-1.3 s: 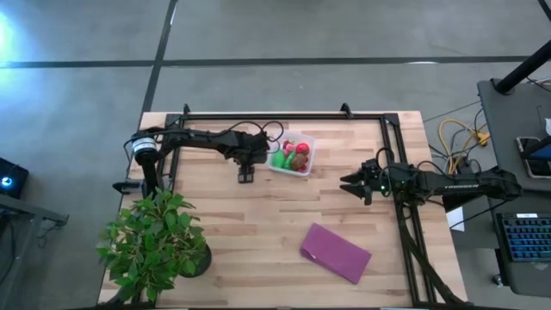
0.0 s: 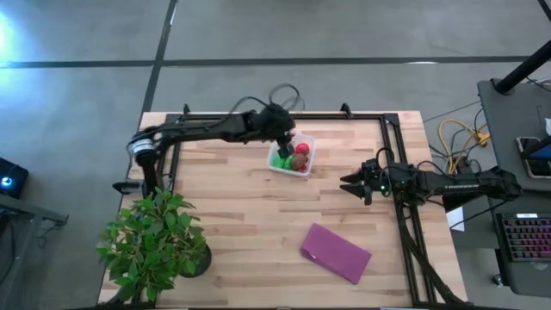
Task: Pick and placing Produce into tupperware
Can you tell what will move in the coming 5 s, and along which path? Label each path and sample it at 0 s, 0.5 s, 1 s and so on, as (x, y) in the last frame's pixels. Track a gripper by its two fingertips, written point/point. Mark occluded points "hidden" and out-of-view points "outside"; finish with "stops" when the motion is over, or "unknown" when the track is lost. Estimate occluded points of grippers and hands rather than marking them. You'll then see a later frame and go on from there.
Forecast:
robot's left gripper: (292, 127)/(294, 132) (290, 125)/(297, 136) (260, 130)/(266, 142) (240, 163)/(240, 172) (218, 172)/(214, 183) (206, 172)/(202, 183) (217, 178)/(214, 189) (222, 181)/(220, 191) stops

